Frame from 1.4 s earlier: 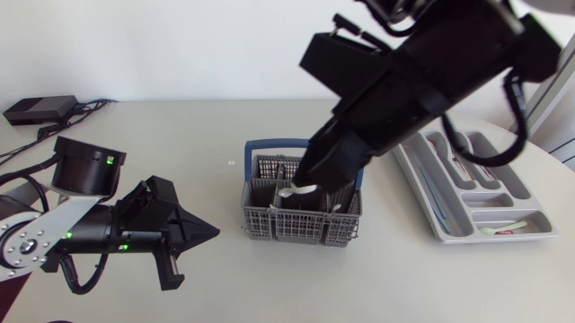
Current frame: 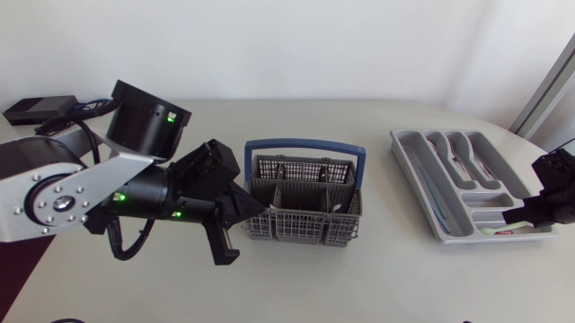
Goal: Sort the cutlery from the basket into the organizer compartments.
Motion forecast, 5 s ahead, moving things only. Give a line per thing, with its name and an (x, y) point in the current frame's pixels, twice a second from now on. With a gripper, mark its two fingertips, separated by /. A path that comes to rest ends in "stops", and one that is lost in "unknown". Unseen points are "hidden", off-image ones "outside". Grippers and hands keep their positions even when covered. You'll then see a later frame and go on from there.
metal teaspoon: (332, 213) hidden hidden hidden hidden hidden hidden hidden hidden (362, 180) (360, 186)
robot's left gripper: (263, 218)/(263, 218) (287, 210)/(287, 210) (313, 209)/(313, 210) (332, 213)/(332, 214) (339, 214)/(339, 215) (336, 212)/(336, 213) (337, 211)/(337, 212) (336, 208)/(337, 210) (341, 207)/(342, 208) (347, 182)/(347, 182) (325, 156)/(325, 156)
robot's right gripper: (521, 219)/(521, 219) (502, 230)/(509, 229) (496, 212)/(526, 209) (499, 209)/(534, 205) (494, 210)/(529, 206) (491, 211)/(526, 207) (490, 209)/(524, 205) (488, 210)/(521, 206) (486, 214)/(519, 210) (487, 203)/(522, 197) (443, 197)/(476, 178)

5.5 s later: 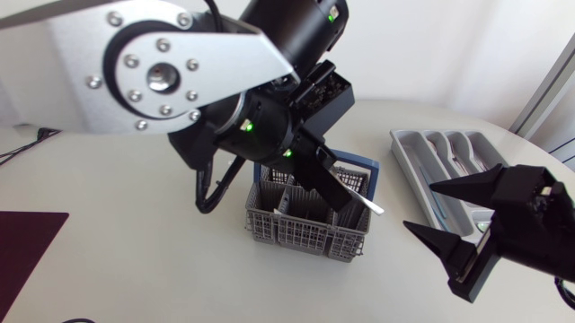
metal teaspoon: (356, 195) (376, 197) (376, 197) (375, 197) (398, 198) (438, 201) (476, 205) (506, 213) (511, 222) (505, 224) (501, 225)
robot's left gripper: (323, 175)/(323, 175) (345, 181)/(345, 181) (346, 184)/(346, 184) (343, 184)/(348, 188) (297, 125)/(320, 137) (245, 68)/(272, 76) (247, 71)/(273, 81) (251, 147)/(272, 165) (260, 176)/(280, 197) (264, 196)/(282, 218) (258, 209)/(276, 224)
robot's right gripper: (401, 227)/(429, 189) (367, 218)/(386, 187) (359, 205)/(368, 191) (363, 199)/(364, 198) (379, 213)/(380, 213) (423, 216)/(423, 216) (467, 203)/(467, 203) (497, 224)/(497, 223) (506, 228)/(506, 228) (504, 232)/(503, 211) (509, 220)/(514, 186)

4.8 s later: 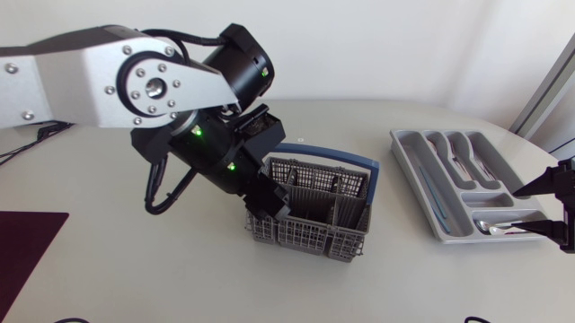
robot's left gripper: (259, 201)/(277, 219) (261, 204)/(280, 216) (265, 208)/(281, 218) (273, 213)/(283, 219) (271, 216)/(280, 221) (274, 217)/(279, 220) (281, 211)/(281, 211) (273, 205)/(279, 209) (269, 211)/(278, 217) (272, 213)/(280, 219) (270, 218)/(278, 225)
robot's right gripper: (509, 228)/(511, 197) (504, 210)/(514, 178) (489, 219)/(499, 184) (488, 220)/(498, 185) (486, 223)/(496, 188) (485, 224)/(495, 189) (483, 227)/(493, 192) stops

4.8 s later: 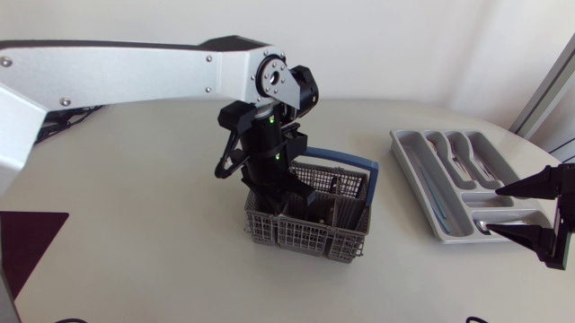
gray cutlery basket with blue handle: (310, 205) (317, 208) (324, 210) stops
robot's left gripper: (268, 214)/(276, 220) (283, 218)/(291, 228) (288, 217)/(291, 220) (288, 222)/(288, 222) (282, 222)/(288, 226) (288, 223)/(295, 229) (295, 224)/(298, 227) (289, 226)/(294, 230) (291, 228)/(292, 229) (291, 226)/(291, 226) (287, 215)/(287, 215)

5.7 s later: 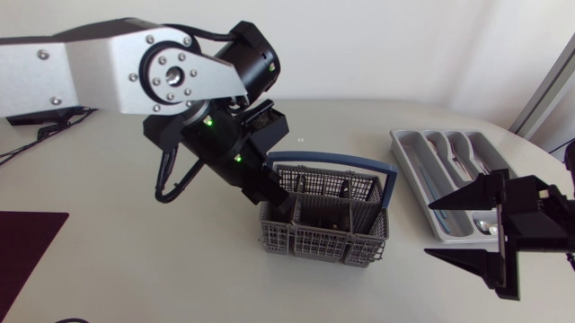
metal teaspoon: (313, 227) (313, 227) (313, 227) (307, 220) (304, 213) (304, 213) (304, 213) (304, 213) (305, 214) hidden hidden
gray cutlery basket with blue handle: (326, 212) (326, 212) (326, 212) (322, 205) stops
robot's left gripper: (267, 202)/(271, 205) (260, 232)/(263, 237) (268, 248)/(271, 252) (264, 226)/(266, 230) (260, 206)/(264, 210) (266, 187)/(273, 192) (276, 199)/(284, 203) (278, 207)/(287, 211) (284, 208)/(293, 212) stops
robot's right gripper: (422, 254)/(426, 208) (394, 283)/(395, 231) (394, 271)/(399, 224) (399, 263)/(408, 217) (403, 256)/(414, 212) (404, 238)/(420, 199) stops

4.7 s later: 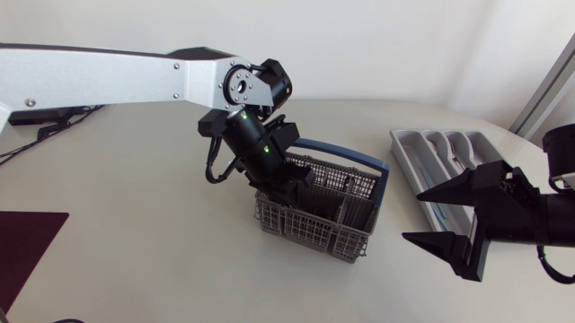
metal teaspoon: hidden hidden hidden hidden hidden hidden (313, 200) (308, 186) (312, 171) (340, 150) (361, 126)
robot's left gripper: (287, 210)/(296, 213) (289, 211)/(296, 214) (297, 217)/(304, 220) (303, 216)/(310, 220) (302, 217)/(308, 220) (303, 219)/(305, 220) (302, 208)/(302, 208) (294, 204)/(294, 204) (281, 170)/(281, 170) (329, 164)/(329, 164) (350, 125)/(350, 125)
robot's right gripper: (400, 238)/(416, 199) (400, 240)/(416, 200) (401, 240)/(417, 199) (400, 246)/(416, 204) (400, 246)/(417, 204) (401, 247)/(418, 205) (402, 247)/(419, 205) (401, 248)/(418, 205) (400, 241)/(420, 202) (404, 208)/(423, 189) (417, 149)/(420, 161)

